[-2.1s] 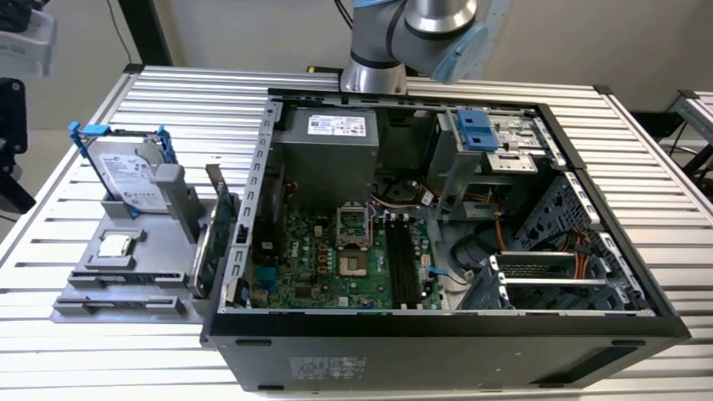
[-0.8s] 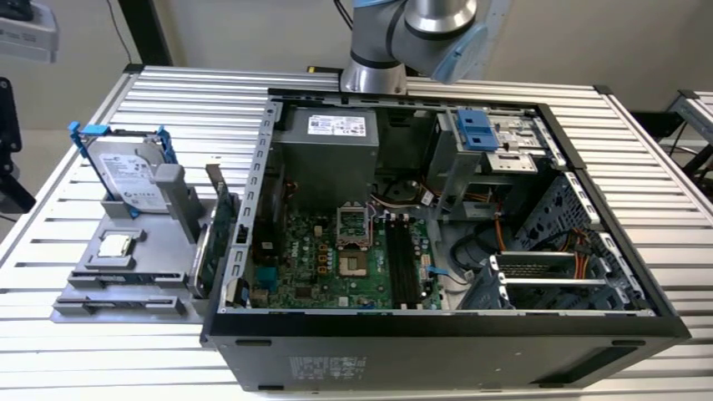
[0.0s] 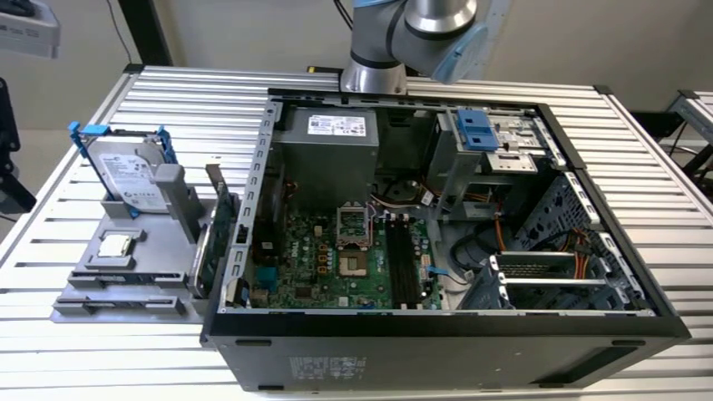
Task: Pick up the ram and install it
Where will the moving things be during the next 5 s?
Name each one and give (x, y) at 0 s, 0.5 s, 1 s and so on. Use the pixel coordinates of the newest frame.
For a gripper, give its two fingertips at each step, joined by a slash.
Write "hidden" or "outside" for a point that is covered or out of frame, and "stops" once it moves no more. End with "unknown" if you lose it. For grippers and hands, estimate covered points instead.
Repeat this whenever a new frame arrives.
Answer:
gripper: (21, 209)/(21, 209) (22, 210)/(22, 210) (25, 213)/(25, 213) (30, 215)/(30, 215) (29, 215)/(29, 215) (35, 195)/(14, 229) (43, 169)/outside (43, 169)/outside (44, 171)/outside (47, 174)/outside (51, 177)/(4, 255)

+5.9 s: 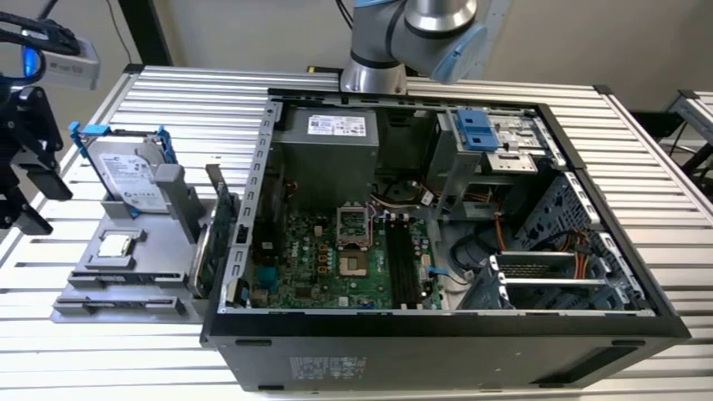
gripper: (63, 174)/(20, 247) (65, 177)/(24, 250) (69, 180)/(28, 253) (71, 183)/(31, 256) (74, 187)/(35, 259) (76, 190)/(38, 262) (79, 194)/(42, 265) (80, 196)/(44, 267) (82, 198)/(45, 269) (85, 202)/(49, 272) (88, 206)/(53, 276)

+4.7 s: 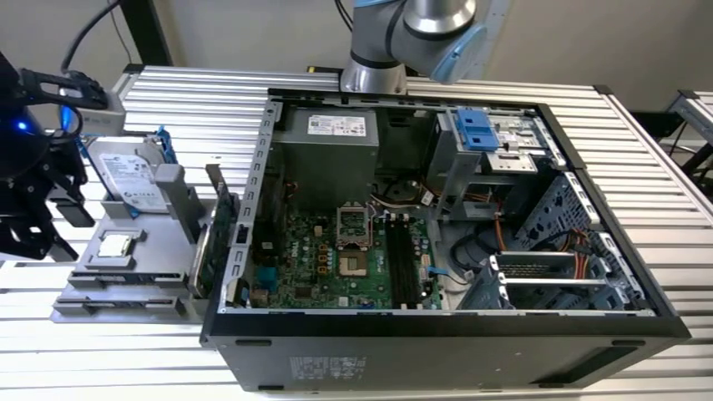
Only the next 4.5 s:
gripper: (86, 204)/(51, 274) (90, 207)/(55, 277) (94, 212)/(59, 281) (97, 217)/(64, 285) (99, 222)/(67, 291) (100, 229)/(68, 299) (101, 236)/(69, 305) (102, 242)/(70, 312) (103, 250)/(72, 321) (106, 255)/(75, 325)

